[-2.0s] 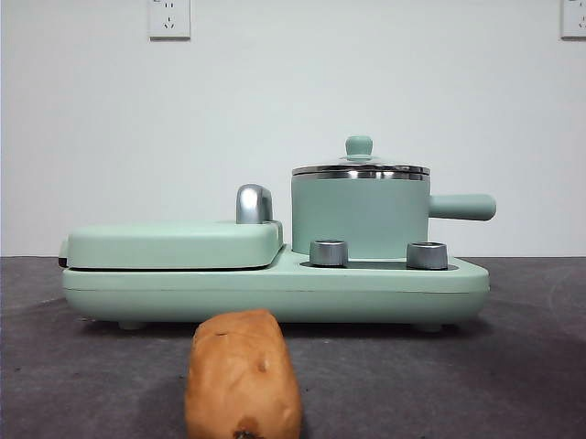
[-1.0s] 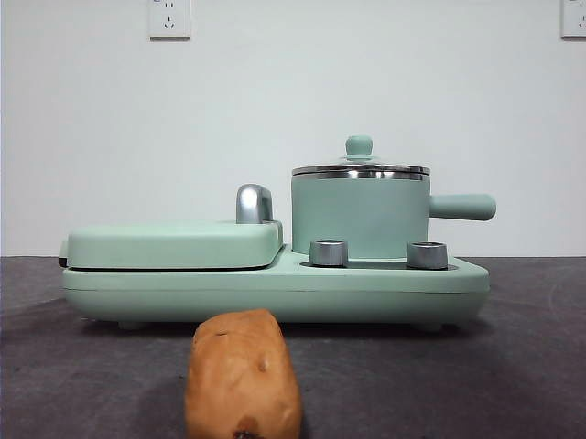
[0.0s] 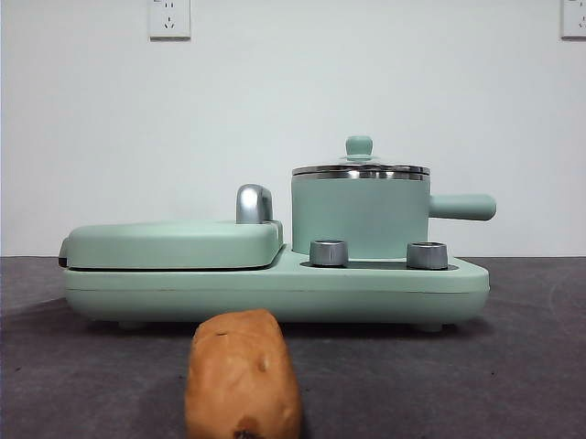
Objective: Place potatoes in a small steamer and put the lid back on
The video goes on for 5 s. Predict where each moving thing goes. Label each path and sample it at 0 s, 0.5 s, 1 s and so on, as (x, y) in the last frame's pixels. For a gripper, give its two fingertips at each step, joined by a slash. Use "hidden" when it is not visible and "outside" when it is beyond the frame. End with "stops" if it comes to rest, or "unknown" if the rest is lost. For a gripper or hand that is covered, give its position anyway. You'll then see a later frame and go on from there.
left gripper: outside outside outside outside (245, 22)/(288, 0) (320, 97)/(372, 73) (346, 146)/(399, 133) (347, 147)/(377, 142) (351, 139)/(374, 136) (357, 95)/(363, 94) (350, 139)/(379, 136)

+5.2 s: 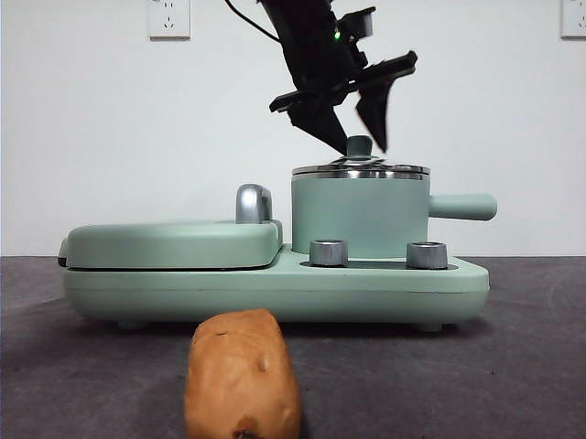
glass lid with green knob: (360, 162) (323, 90) (242, 8) (171, 0) hidden hidden hidden hidden hidden hidden hidden
orange-brown potato: (243, 380) (243, 380) (243, 380) (243, 380) (243, 380) (262, 379) (280, 240) (315, 122) (347, 122) (348, 175) (348, 188)
right gripper: outside outside outside (414, 89)/(505, 135) (228, 253)/(357, 276) (212, 373)/(315, 368) (241, 253)/(312, 240) (290, 131)/(340, 119) (328, 128)/(370, 120) (330, 179)/(368, 174) (332, 194)/(369, 189)

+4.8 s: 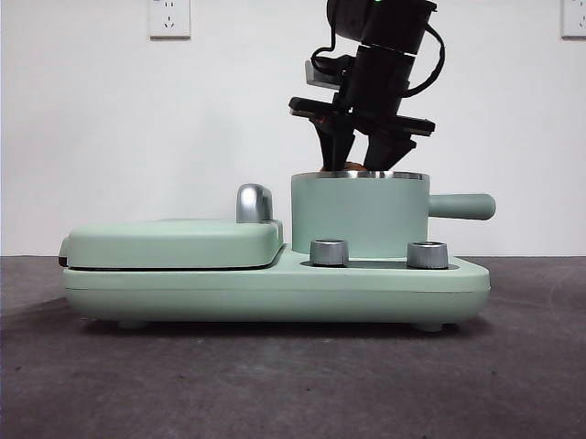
glass lid with green knob: hidden hidden hidden (154, 0) (181, 3) (253, 22) (318, 66) (346, 124) (359, 156) (360, 162) (360, 162)
left gripper: outside outside outside outside outside outside (302, 48)/(337, 44) (333, 111)/(365, 108) (346, 148)/(376, 146) (347, 155)/(377, 154) (346, 155)/(376, 154)
right gripper: (331, 193)/(366, 187) (334, 194)/(373, 191) (353, 132)/(402, 136) outside outside outside outside outside outside outside outside

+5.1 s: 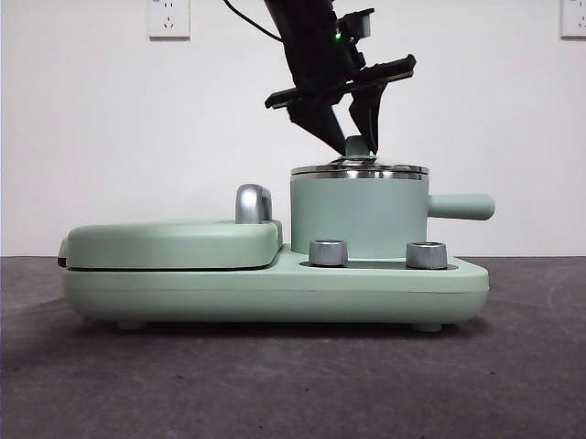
left gripper: (346, 155)/(376, 154) (278, 46)/(330, 29) outside outside outside outside outside outside outside outside outside

